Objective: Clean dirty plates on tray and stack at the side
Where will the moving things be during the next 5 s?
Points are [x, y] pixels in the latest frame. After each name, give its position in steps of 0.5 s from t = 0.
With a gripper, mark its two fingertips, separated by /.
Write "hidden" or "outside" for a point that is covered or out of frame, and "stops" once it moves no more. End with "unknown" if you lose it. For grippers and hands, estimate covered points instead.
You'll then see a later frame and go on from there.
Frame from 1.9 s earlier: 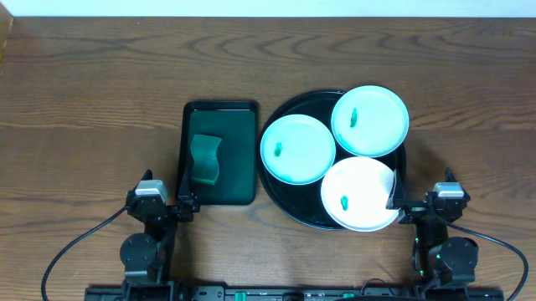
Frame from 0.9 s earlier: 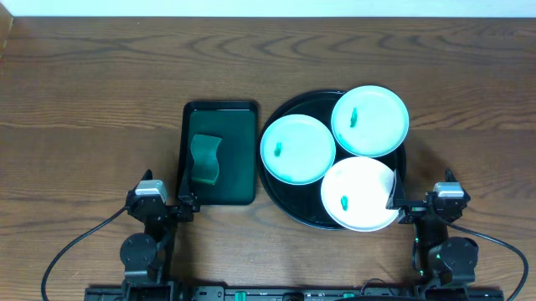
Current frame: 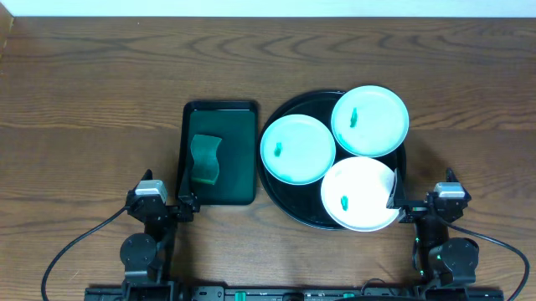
robot's left gripper: [152, 171]/[187, 170] [151, 171]/[187, 169] [158, 173]/[193, 174] [133, 150]/[175, 148] [157, 139]/[194, 132] [182, 158]/[184, 157] [183, 162]/[185, 162] [190, 160]/[208, 157] [180, 159]/[215, 155] [186, 158]/[209, 155] [186, 158]/[209, 155]
robot's right gripper: [397, 169]/[444, 170] [396, 171]/[443, 170] [391, 173]/[436, 172] [395, 153]/[444, 148] [373, 137]/[410, 139] [362, 145]/[380, 147] [337, 146]/[352, 145] [330, 151]/[344, 150] [330, 155]/[343, 154] [333, 151]/[337, 151] [332, 150]/[336, 150]

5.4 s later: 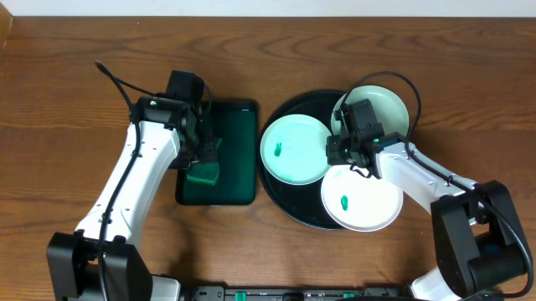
robot's left gripper: [186, 158]/[209, 155] [186, 158]/[209, 155] [189, 156]/[209, 153] [193, 153]/[211, 150] [195, 156]/[211, 154] [195, 159]/[210, 157] [195, 160]/[210, 158] [198, 160]/[212, 158] [199, 160]/[211, 158] [205, 160]/[207, 160] [204, 143]/[206, 143]

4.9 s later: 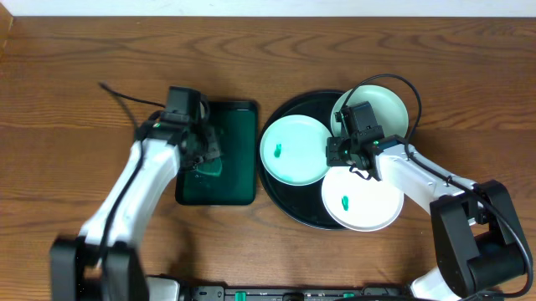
green sponge: [207, 151] [202, 145] [202, 148] [204, 156] [204, 159] [205, 156] [205, 154] [210, 149] [251, 144] [284, 141] [285, 143]
robot's left gripper: [207, 149]/[208, 149] [200, 145]/[202, 144] [200, 146]/[202, 145] [203, 159]/[205, 159] [205, 156]/[207, 156] [206, 155]/[208, 154] [206, 152]/[208, 151] [199, 132]/[201, 132] [251, 122]/[253, 122] [284, 140]/[286, 140] [284, 145]/[286, 144]

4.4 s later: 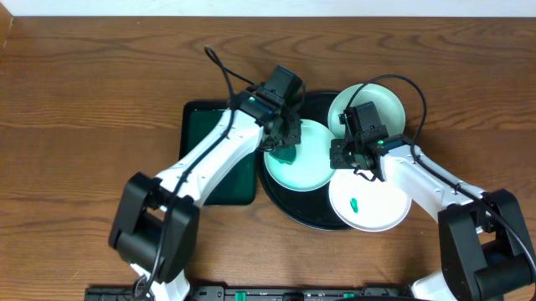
green sponge: [284, 140] [285, 143] [286, 145] [287, 147] [289, 149] [291, 150] [299, 152] [290, 146] [290, 148] [296, 152] [297, 153]
robot's left gripper: [285, 137]/[287, 137] [284, 145]/[286, 144] [283, 144]/[285, 144] [284, 148]/[286, 148] [287, 150]/[289, 150] [291, 151]/[293, 151] [311, 148]/[313, 148] [288, 141]/[290, 141] [289, 145]/[291, 145] [306, 155]/[308, 154] [303, 147]/[305, 147]

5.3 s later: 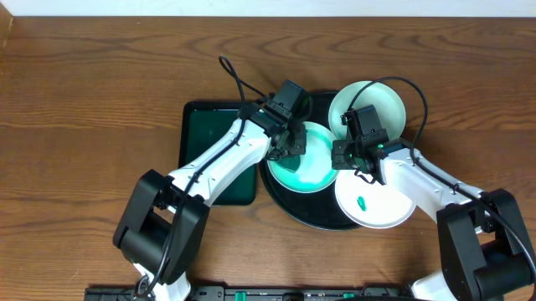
green sponge: [290, 149] [288, 156] [300, 164] [305, 157] [294, 156] [294, 158] [299, 153] [296, 145] [289, 145] [286, 149] [289, 155]
robot's left gripper: [289, 146]/[291, 146] [287, 156]/[289, 156] [300, 163]/[302, 163] [311, 155]/[313, 155] [290, 147]/[292, 147] [291, 155]/[293, 155] [310, 161]/[312, 161] [300, 142]/[302, 142] [290, 139]/[291, 139] [283, 145]/[285, 145] [287, 153]/[289, 153]

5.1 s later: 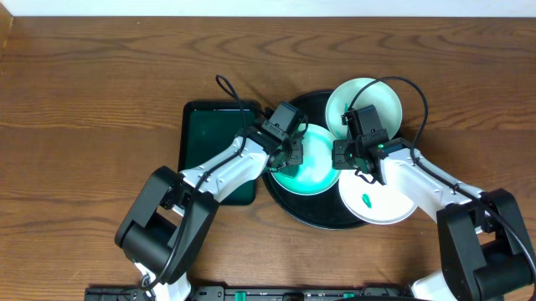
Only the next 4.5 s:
green sponge: [290, 156] [307, 154] [291, 153] [291, 156] [302, 149] [259, 149] [209, 158] [204, 170] stops
robot's left gripper: [289, 154]/[291, 154] [318, 154]/[319, 154] [286, 151]/[288, 151] [289, 156]/[291, 156] [311, 160]/[313, 160] [250, 142]/[252, 142] [202, 165]/[204, 164] [203, 170]/[205, 170] stops

